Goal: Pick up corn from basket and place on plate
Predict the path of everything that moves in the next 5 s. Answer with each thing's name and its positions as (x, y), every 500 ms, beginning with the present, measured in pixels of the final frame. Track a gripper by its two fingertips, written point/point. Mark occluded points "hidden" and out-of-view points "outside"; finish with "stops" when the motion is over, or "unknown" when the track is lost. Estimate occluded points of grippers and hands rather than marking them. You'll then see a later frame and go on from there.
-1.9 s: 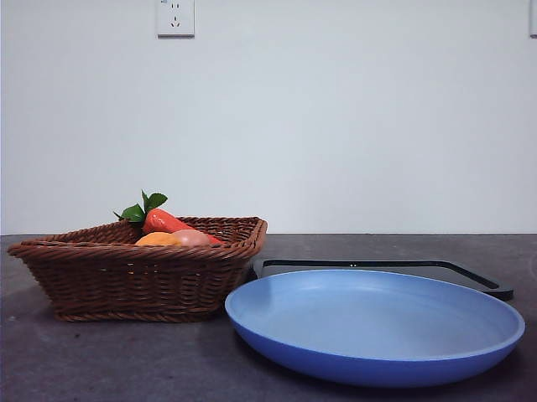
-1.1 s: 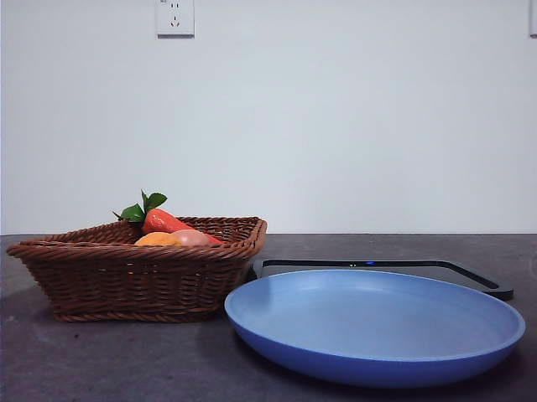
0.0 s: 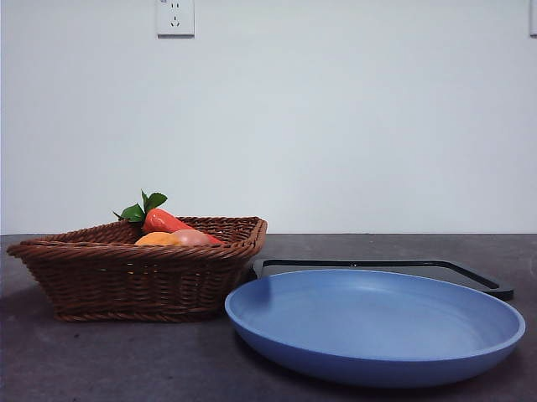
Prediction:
blue plate: (375, 327) (375, 327) (375, 327) (376, 328) (399, 321) (420, 192) (431, 116) (430, 116) (416, 121) (378, 158) (356, 184)
orange-yellow corn cob: (159, 253) (159, 253) (159, 253) (159, 253) (159, 253) (159, 253) (159, 253) (160, 253) (176, 233) (232, 154) (284, 138)
left gripper: outside (18, 98)/(25, 93) (19, 98)/(26, 92) (19, 98)/(26, 92) (22, 101)/(32, 94) (50, 148)/(90, 133) (97, 201)/(153, 188) (136, 248)/(187, 244) (155, 237)/(202, 233) (213, 158)/(264, 149) (268, 141)/(321, 133)
right gripper: outside (505, 117)/(535, 137) (455, 251)/(497, 269) (458, 311)/(482, 317) (488, 305)/(497, 309) (510, 166)/(517, 172) (520, 86)/(526, 92) (518, 85)/(525, 92) (503, 95)/(510, 101) (461, 147)/(467, 153) (436, 176)/(442, 181)

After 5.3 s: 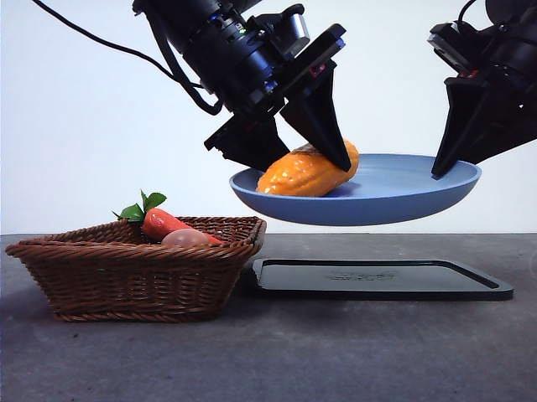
blue plate: (355, 189) (354, 185) (372, 233) (381, 258) (375, 264) stops
orange-yellow corn cob: (308, 173) (319, 165) (341, 220) (354, 246) (349, 251) stops
left gripper: (295, 173)/(347, 170) (305, 148)/(357, 131) (309, 90)/(355, 53) (304, 81)/(350, 42) (304, 83)/(349, 44) (288, 93)/(332, 56) (275, 99)/(299, 81) (277, 97)/(284, 92) outside outside outside
right gripper: (435, 176)/(441, 182) (434, 177)/(440, 182) (447, 225)/(453, 229) (452, 256)/(458, 260) (443, 251)/(461, 261) (442, 156)/(470, 176) (429, 100)/(447, 113) (418, 116)/(427, 122) stops

